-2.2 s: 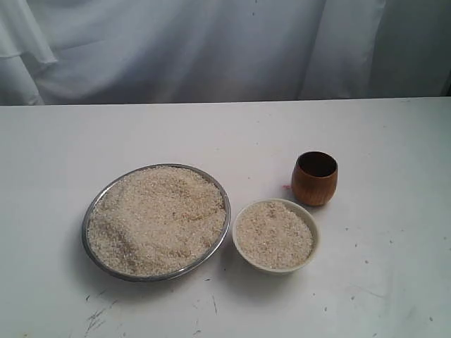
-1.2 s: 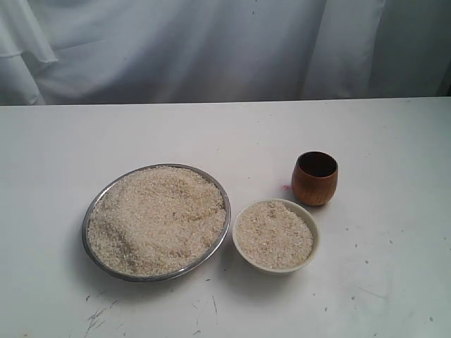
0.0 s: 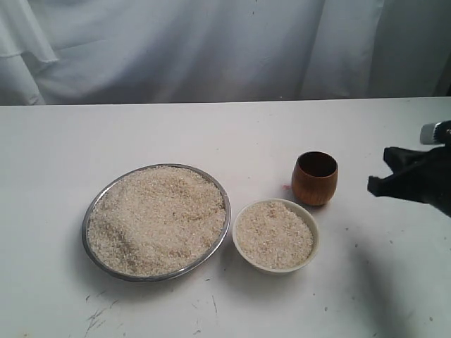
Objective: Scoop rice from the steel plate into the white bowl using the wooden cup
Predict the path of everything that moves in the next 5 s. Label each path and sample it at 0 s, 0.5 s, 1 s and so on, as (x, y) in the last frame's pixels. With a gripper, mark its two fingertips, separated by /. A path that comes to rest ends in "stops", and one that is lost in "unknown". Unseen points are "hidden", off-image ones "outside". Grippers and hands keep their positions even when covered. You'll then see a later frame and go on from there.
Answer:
wooden cup: (314, 179) (314, 179) (314, 179) (314, 179) (314, 179) (315, 178) (317, 176) (319, 173) (321, 171) (322, 169) (322, 167)
robot's right gripper: (393, 152)/(393, 152) (367, 187)/(367, 187) (362, 199)/(362, 199) (334, 196)/(368, 190) (317, 202)/(357, 192) (308, 187)/(346, 176) (308, 179)/(346, 166) (307, 188)/(344, 175) (296, 184)/(331, 171) (294, 176)/(327, 164) (295, 172)/(326, 162)

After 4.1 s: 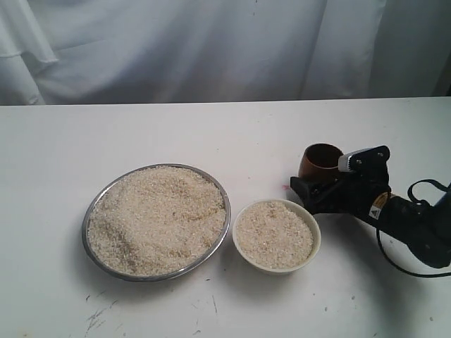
wooden cup: (321, 170) (322, 168) (321, 165) (316, 158) (294, 149) (243, 137) (200, 147) (181, 164) (174, 160) (169, 154) (176, 156)
robot's right gripper: (295, 182)/(330, 169) (295, 175)/(327, 164) (295, 172)/(326, 163) (296, 170)/(327, 162) (283, 151)/(313, 132) (233, 152)/(264, 124) (179, 186)/(206, 145) (166, 190)/(202, 157) (156, 185)/(195, 156) (163, 184)/(189, 139) (186, 178)/(197, 132)

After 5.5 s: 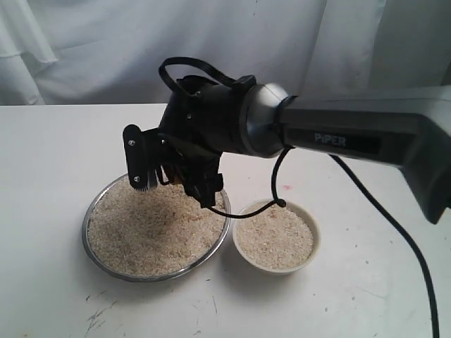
wooden cup: (182, 165) (192, 161) (198, 159) (196, 157) (192, 161) (187, 172) (182, 182) (176, 195) (168, 207) (157, 211) (147, 214)
robot's right gripper: (202, 179)/(194, 134) (219, 165)/(202, 124) (227, 151)/(200, 117) (216, 155)/(186, 127) (212, 166)/(180, 139) (202, 181)/(168, 156) (198, 191)/(164, 165) (199, 195)/(170, 165) (190, 203)/(163, 171) (178, 210)/(153, 175) (168, 218)/(148, 180)

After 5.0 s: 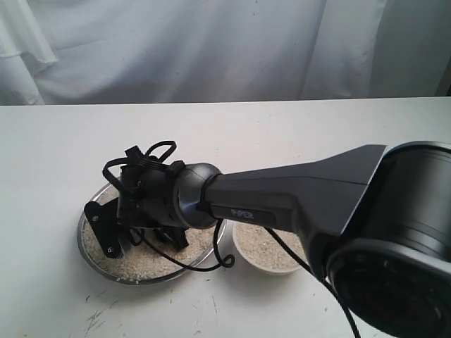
wooden cup: (147, 214) (146, 213) (144, 208) (144, 205) (145, 203) (145, 202) (147, 199) (152, 190) (160, 187) (166, 181) (169, 166)
robot's right gripper: (168, 218)/(148, 180) (167, 218)/(150, 179) (165, 220)/(153, 178) (159, 221)/(158, 177) (155, 226)/(157, 183) (156, 225)/(160, 182) (156, 225)/(163, 183) (154, 213)/(169, 177) (152, 209)/(161, 173) (150, 221)/(151, 186) (158, 209)/(155, 174)

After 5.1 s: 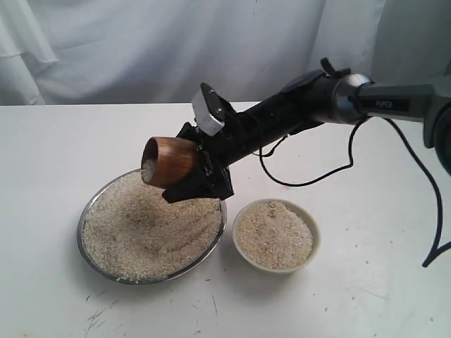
wooden cup: (170, 163) (227, 153) (261, 184) (300, 184) (308, 193) (310, 199) (309, 205) (297, 209) (295, 210) (293, 207) (290, 198)
robot's right gripper: (165, 197)/(161, 162) (221, 187)/(216, 152) (263, 221)/(250, 181) (304, 221)/(289, 181) (310, 225)/(299, 186) (312, 243)/(301, 202) (317, 235)/(306, 193) (310, 242)/(297, 198) (311, 236)/(299, 191) (312, 238)/(297, 192) (313, 226)/(298, 180)

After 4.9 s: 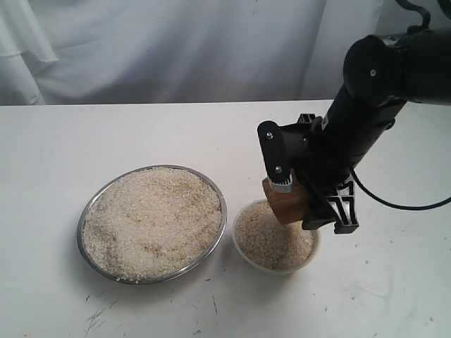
wooden cup: (290, 196) (290, 204) (295, 198) (298, 190) (306, 155) (313, 102) (310, 75) (303, 83) (309, 65) (314, 41) (309, 31)
robot's right gripper: (309, 225)/(295, 178) (316, 230)/(297, 183) (322, 220)/(301, 172) (323, 216)/(303, 168) (319, 192)/(317, 146) (298, 122)/(318, 87) (284, 99)/(306, 78) (286, 108)/(309, 92) (286, 98)/(316, 89) (291, 55)/(328, 47) (282, 58)/(319, 55)

